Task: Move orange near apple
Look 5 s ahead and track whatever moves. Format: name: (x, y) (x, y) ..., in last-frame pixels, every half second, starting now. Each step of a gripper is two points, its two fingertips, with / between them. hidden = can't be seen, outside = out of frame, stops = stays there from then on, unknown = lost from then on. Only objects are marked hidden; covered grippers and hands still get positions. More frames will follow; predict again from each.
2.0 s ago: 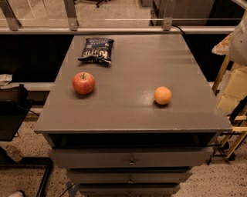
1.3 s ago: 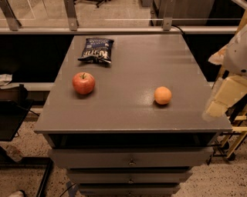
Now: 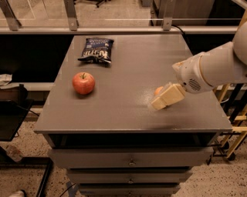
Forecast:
orange: (163, 95) (163, 95) (163, 95) (162, 97) (160, 103) (161, 104) (162, 105) (161, 105) (160, 105) (161, 104) (162, 104)
robot gripper: (151, 108)/(173, 66) (149, 110)/(170, 70) (146, 115)/(165, 76) (144, 111)/(157, 83) (145, 105)/(151, 91) (146, 106)/(152, 93) (147, 106)/(152, 94) (146, 106)/(151, 94) (145, 107)/(150, 95) (145, 116)/(154, 89) (146, 126)/(158, 83)

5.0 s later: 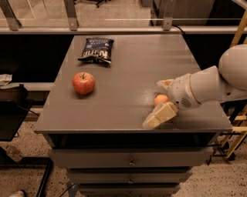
orange: (162, 104) (162, 104) (162, 104) (164, 101) (169, 92) (169, 79) (155, 77) (133, 76) (118, 77) (107, 80) (104, 82)
robot gripper: (146, 126)/(158, 83) (152, 125)/(163, 87) (154, 120)/(162, 93) (157, 113)/(164, 93) (163, 102)/(170, 85) (163, 89)/(170, 71) (150, 87)/(156, 69) (129, 86)/(134, 68) (115, 87)/(119, 70) (105, 90)/(109, 72) (102, 92)/(106, 74)

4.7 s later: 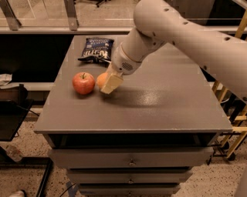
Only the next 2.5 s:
orange: (105, 81) (103, 82) (102, 83) (101, 84) (105, 87) (105, 87)
robot gripper: (103, 91)/(107, 73) (101, 92)/(105, 75) (100, 93)/(104, 75) (99, 94)/(103, 75) (102, 104)/(104, 66) (105, 105)/(107, 66)

